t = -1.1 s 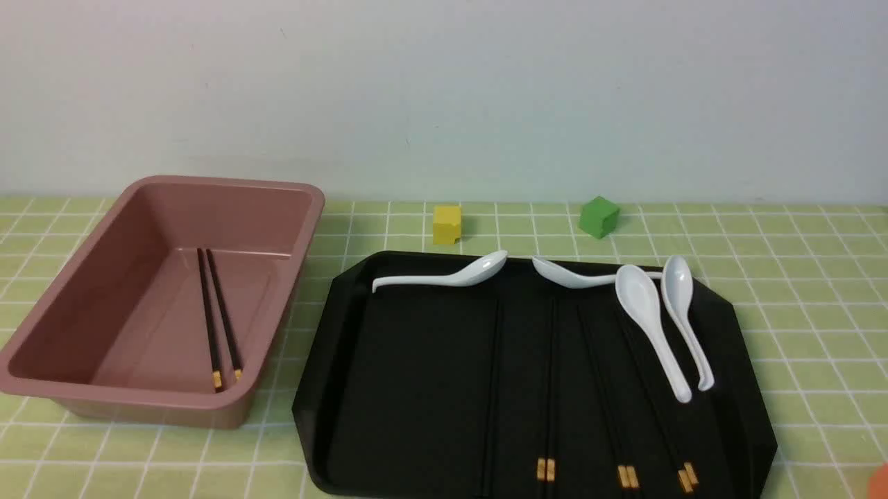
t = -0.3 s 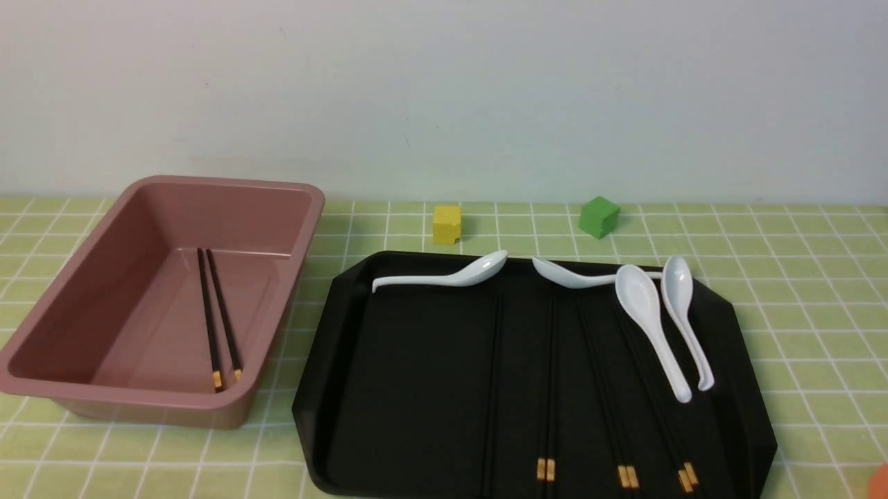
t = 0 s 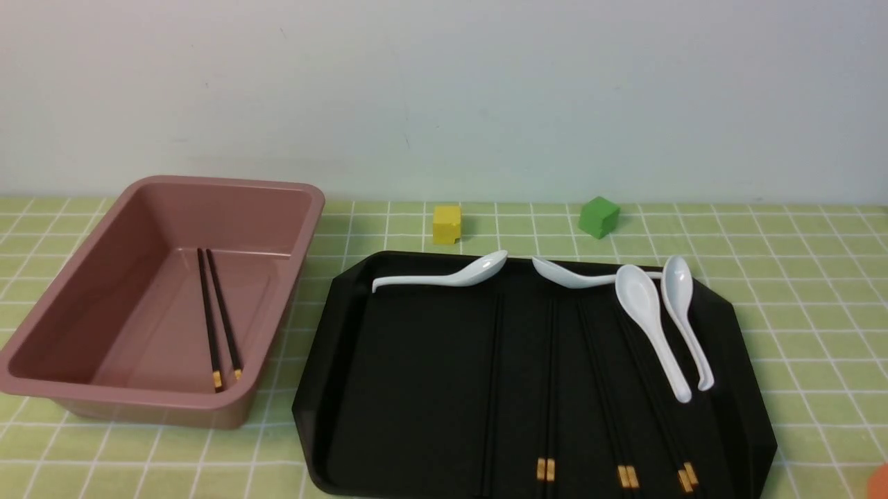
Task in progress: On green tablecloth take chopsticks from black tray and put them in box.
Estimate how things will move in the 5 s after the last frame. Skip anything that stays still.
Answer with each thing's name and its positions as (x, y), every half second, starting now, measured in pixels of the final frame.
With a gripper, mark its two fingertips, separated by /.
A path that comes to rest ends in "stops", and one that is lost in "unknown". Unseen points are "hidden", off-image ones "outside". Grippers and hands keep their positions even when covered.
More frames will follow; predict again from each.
black chopstick: (490, 398) (490, 398) (490, 398) (490, 398) (490, 398) (490, 398) (490, 398) (480, 378) (405, 226) (198, 240) (169, 303)
black chopstick: (497, 398) (497, 398) (497, 398) (497, 398) (497, 398) (497, 398) (497, 398) (487, 378) (410, 226) (205, 240) (187, 303)
robot's left gripper: outside outside outside (115, 423)/(115, 423) outside (399, 423)/(413, 421) (472, 394)/(510, 394) (479, 417)/(500, 418) (432, 239)/(444, 240) (161, 260)/(173, 257) (180, 308)/(201, 303)

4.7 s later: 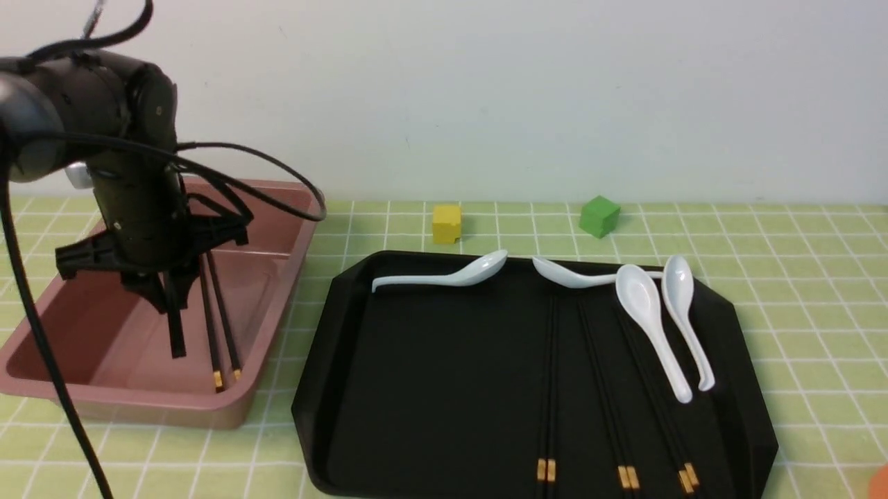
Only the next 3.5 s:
black chopstick: (166, 288) (171, 316) stops
black chopstick: (173, 288) (199, 315) (204, 320) stops
robot's left gripper: (172, 291)/(184, 288) (181, 265)/(188, 264) (55, 184)/(55, 184) (4, 403)/(4, 403) (3, 408)/(3, 408) (9, 470)/(9, 470) outside outside

